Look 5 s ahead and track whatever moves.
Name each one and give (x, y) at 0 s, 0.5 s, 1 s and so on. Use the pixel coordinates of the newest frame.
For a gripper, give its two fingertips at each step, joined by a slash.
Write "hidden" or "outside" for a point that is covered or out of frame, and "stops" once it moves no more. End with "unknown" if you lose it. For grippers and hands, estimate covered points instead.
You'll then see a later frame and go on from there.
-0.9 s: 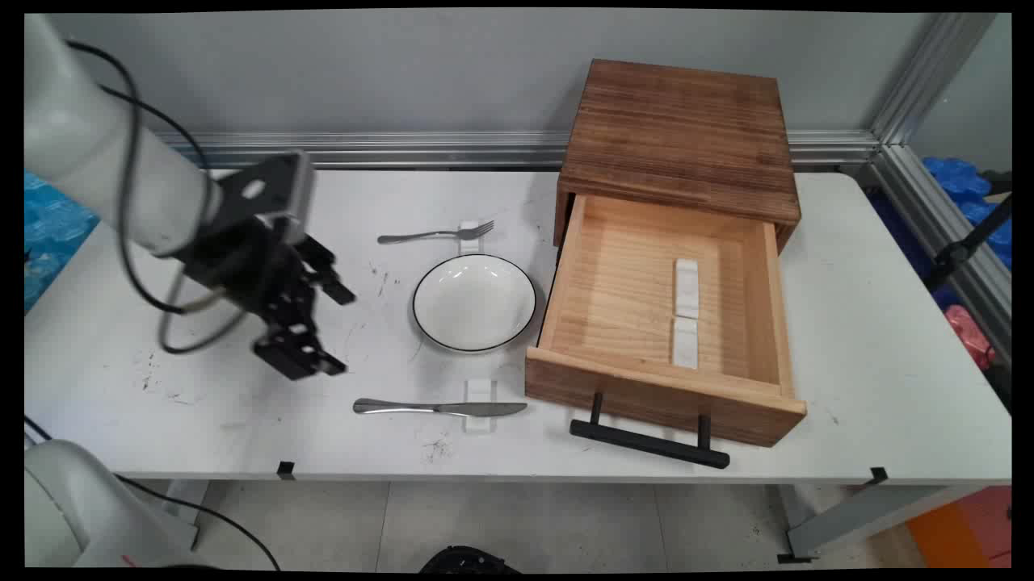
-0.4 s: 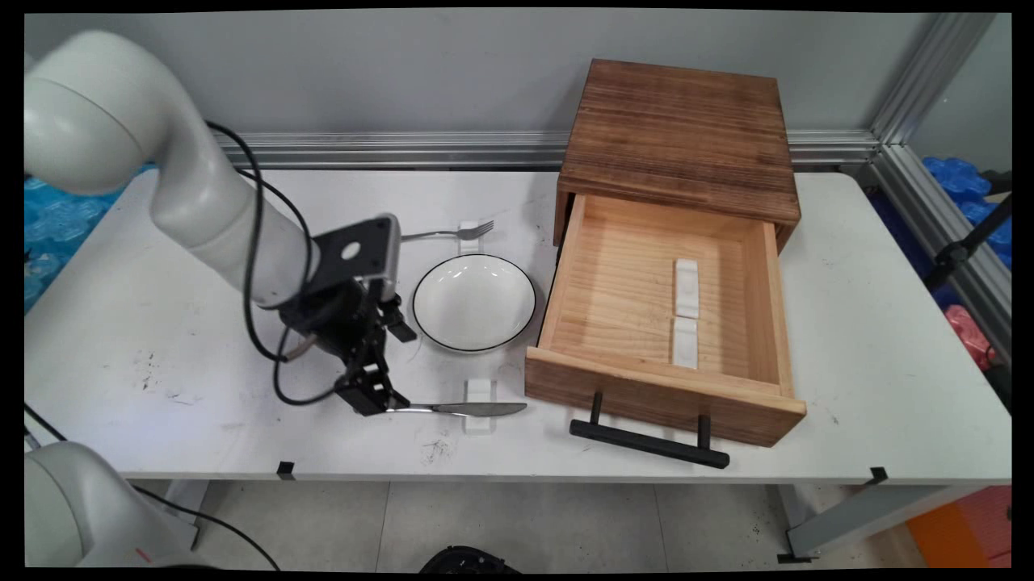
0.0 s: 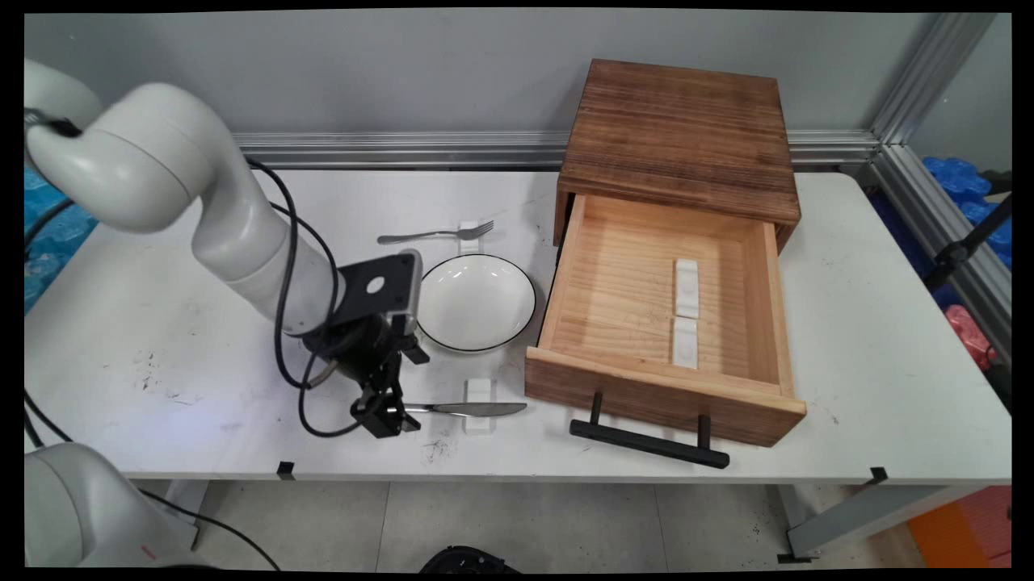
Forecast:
silver table knife: (439, 408) (439, 408) (439, 408) (432, 408) (406, 399) (369, 385) (388, 329) (435, 252) (537, 212) (624, 230) (662, 269)
black robot gripper: (415, 428)/(425, 360) (424, 437)/(435, 373) (436, 429)/(443, 392) (429, 418)/(433, 402) (401, 405)/(404, 395) (362, 391)/(367, 381) (380, 336)/(385, 326) (427, 261)/(432, 250) (523, 223)/(526, 210) (611, 238)/(613, 226) (648, 275)/(649, 264)

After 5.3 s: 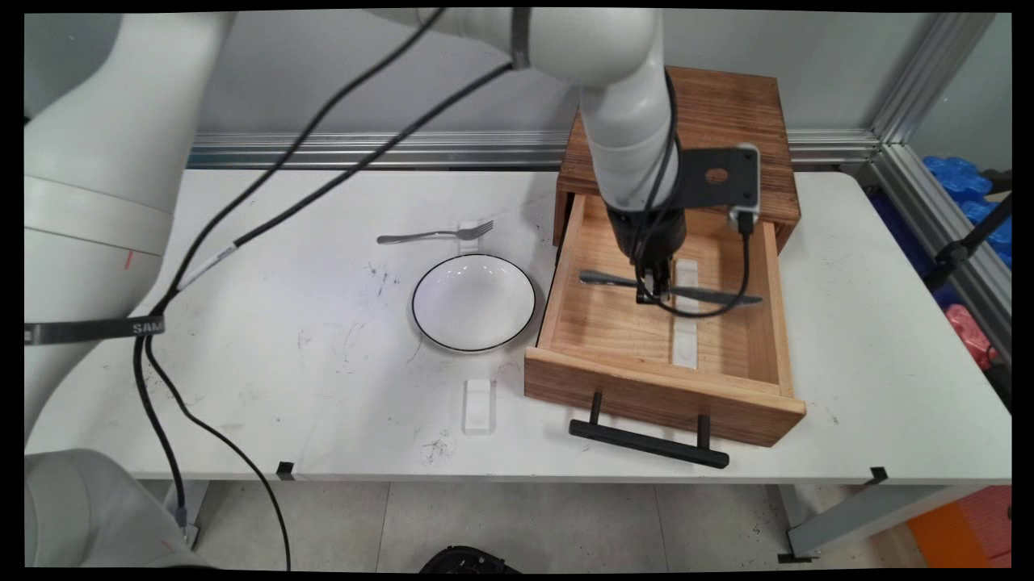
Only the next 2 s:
silver table knife: (670, 289) (669, 314) (666, 335) (664, 342) (662, 344)
black robot gripper: (654, 294)/(656, 282) (655, 319)/(657, 308) (655, 340)/(657, 328) (656, 348)/(658, 332) (661, 355)/(664, 328)

